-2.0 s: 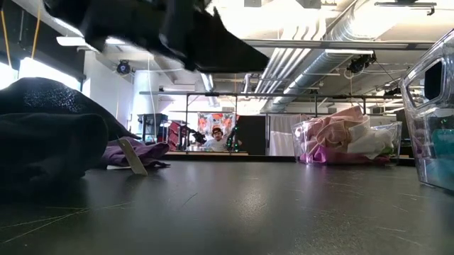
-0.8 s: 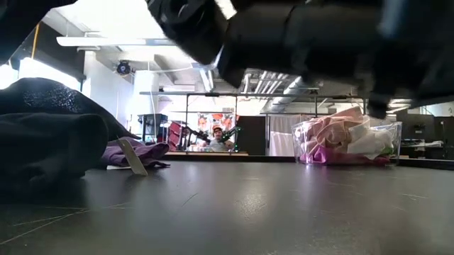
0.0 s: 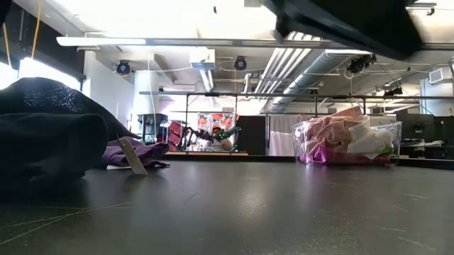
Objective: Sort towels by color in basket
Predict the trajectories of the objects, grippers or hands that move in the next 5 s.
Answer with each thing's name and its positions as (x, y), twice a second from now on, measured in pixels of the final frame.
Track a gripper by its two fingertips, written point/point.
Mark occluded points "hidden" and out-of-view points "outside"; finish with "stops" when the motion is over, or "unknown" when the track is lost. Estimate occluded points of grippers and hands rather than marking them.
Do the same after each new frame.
black towel: (51, 136) (51, 136) (51, 137) (48, 148) (80, 125) (133, 72) hidden hidden hidden hidden hidden
left gripper: (411, 55)/(420, 45) (238, 55)/(243, 47) outside (45, 145)/(25, 147) (85, 110)/(78, 107) (169, 25)/(165, 18) outside outside outside outside (170, 19)/(170, 0)

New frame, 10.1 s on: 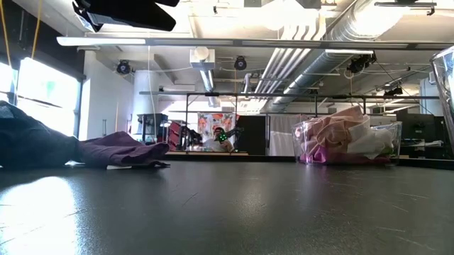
clear plastic basket: (446, 92) (446, 92) (446, 92) (446, 92) (446, 92) (446, 92) (446, 92) (447, 89) (448, 84) (449, 79) (450, 76)
left gripper: (174, 25)/(178, 1) (189, 4)/(192, 0) outside outside outside outside outside outside outside (165, 81)/(196, 10) (144, 109)/(168, 78)

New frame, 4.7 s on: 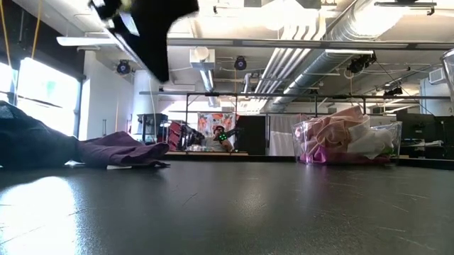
purple towel: (121, 151) (121, 151) (139, 154) (198, 142) (226, 100) (239, 58) (260, 38) (317, 21) hidden hidden hidden
left gripper: (165, 81)/(196, 10) (130, 127)/(150, 123) (143, 153)/(152, 156) (195, 129)/(200, 129) (232, 40)/(234, 37) (240, 0)/(241, 0) outside outside outside outside outside
right gripper: outside outside outside outside (319, 44)/(351, 6) (260, 5)/(268, 0) (245, 0)/(248, 0) outside outside outside outside

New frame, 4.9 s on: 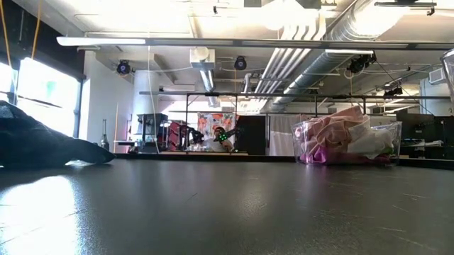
clear plastic basket: (450, 76) (450, 76) (450, 76) (450, 76) (446, 91) (446, 91) (445, 97) (444, 101) (441, 106) (440, 105) (443, 97)

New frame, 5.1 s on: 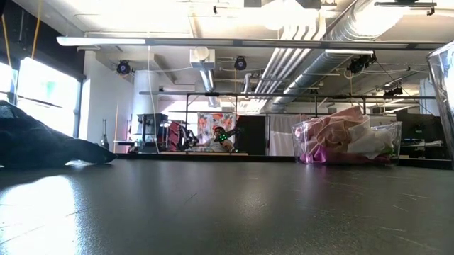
navy blue towel: (38, 142) (38, 142) (39, 142) (40, 144) (41, 145) (103, 135) (209, 125) (248, 133) (266, 130) (295, 97) (369, 48)
left gripper: outside outside outside outside (30, 150)/(62, 157) (100, 135)/(109, 136) (202, 110)/(207, 107) (244, 109)/(249, 105) (273, 94)/(277, 89) (268, 78)/(274, 71) (232, 92)/(240, 86)
right gripper: outside outside outside outside (254, 29)/(280, 0) (265, 33)/(284, 0) (276, 39)/(297, 3) (259, 64)/(291, 30) (255, 93)/(273, 87) (280, 70)/(284, 73) (355, 4)/(359, 6)

